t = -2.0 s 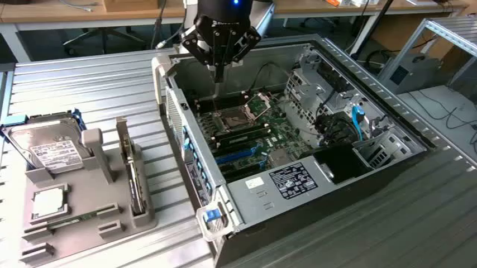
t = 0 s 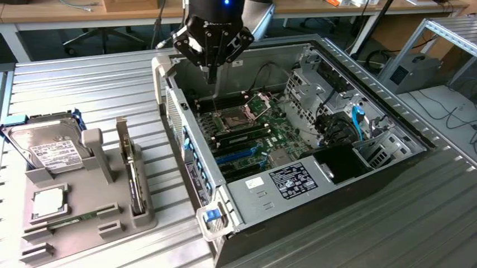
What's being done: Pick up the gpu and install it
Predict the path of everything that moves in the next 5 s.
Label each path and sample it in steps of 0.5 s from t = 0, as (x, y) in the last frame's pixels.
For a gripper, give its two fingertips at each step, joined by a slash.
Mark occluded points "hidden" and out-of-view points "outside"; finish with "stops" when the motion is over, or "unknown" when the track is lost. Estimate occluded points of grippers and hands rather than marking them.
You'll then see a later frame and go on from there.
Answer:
gripper: (212, 80)/(212, 80) (208, 81)/(207, 81) (202, 81)/(202, 81) (196, 82)/(196, 82) (192, 83)/(192, 83) (188, 84)/(188, 84) (183, 85)/(182, 85) (177, 86)/(177, 86) (170, 87)/(170, 87) (163, 88)/(163, 88) (155, 89)/(155, 89)

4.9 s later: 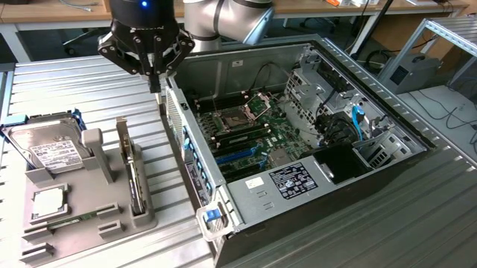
gripper: (157, 89)/(156, 89) (149, 90)/(149, 90) (142, 91)/(142, 91) (136, 92)/(135, 92) (130, 93)/(130, 93) (122, 94)/(121, 94) (121, 94)/(121, 94) (121, 96)/(121, 96) (122, 102)/(122, 102) (123, 108)/(123, 108) (124, 116)/(123, 116)

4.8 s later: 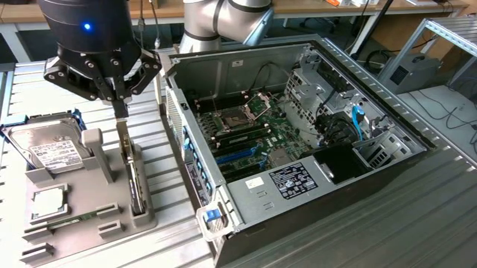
gripper: (123, 113)/(123, 114) (124, 119)/(124, 119) (124, 123)/(124, 123) (122, 126)/(122, 126) (117, 127)/(117, 128) (117, 128)/(116, 128) (117, 128)/(116, 128) (117, 128)/(116, 128) (122, 127)/(110, 129) (129, 125)/(102, 130) (131, 124)/(101, 130)

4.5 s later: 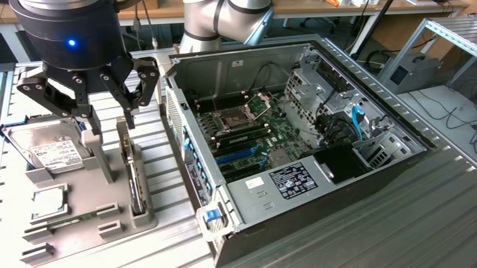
gripper: (129, 125)/(102, 130) (131, 124)/(101, 130) (131, 126)/(101, 131) (132, 128)/(102, 133) (132, 129)/(103, 134) (132, 130)/(103, 135) (133, 131)/(104, 136) (133, 133)/(104, 138) (134, 137)/(106, 142) (135, 139)/(107, 144) (135, 141)/(108, 147)

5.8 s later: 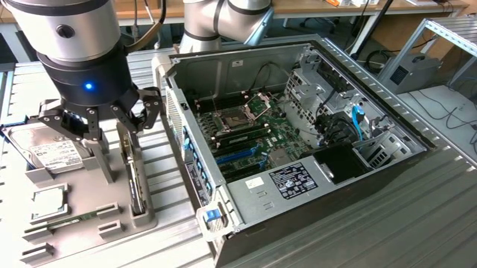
gripper: (136, 144)/(109, 149) (137, 146)/(110, 152) (137, 148)/(111, 153) (137, 148)/(111, 153) (137, 149)/(111, 154) (138, 152)/(112, 157) (139, 154)/(113, 159) (139, 156)/(114, 161) (140, 157)/(115, 162) stops

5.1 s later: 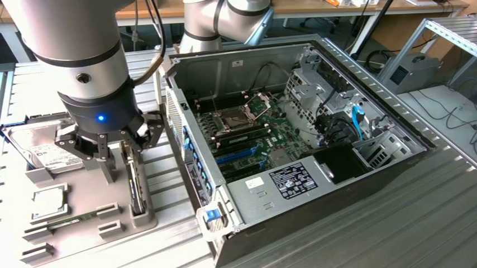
gripper: (140, 160)/(116, 165) (141, 161)/(116, 167) (141, 163)/(117, 168) (142, 166)/(118, 171) (142, 168)/(119, 173) (143, 170)/(120, 175) (143, 172)/(120, 177) (144, 175)/(122, 180) stops

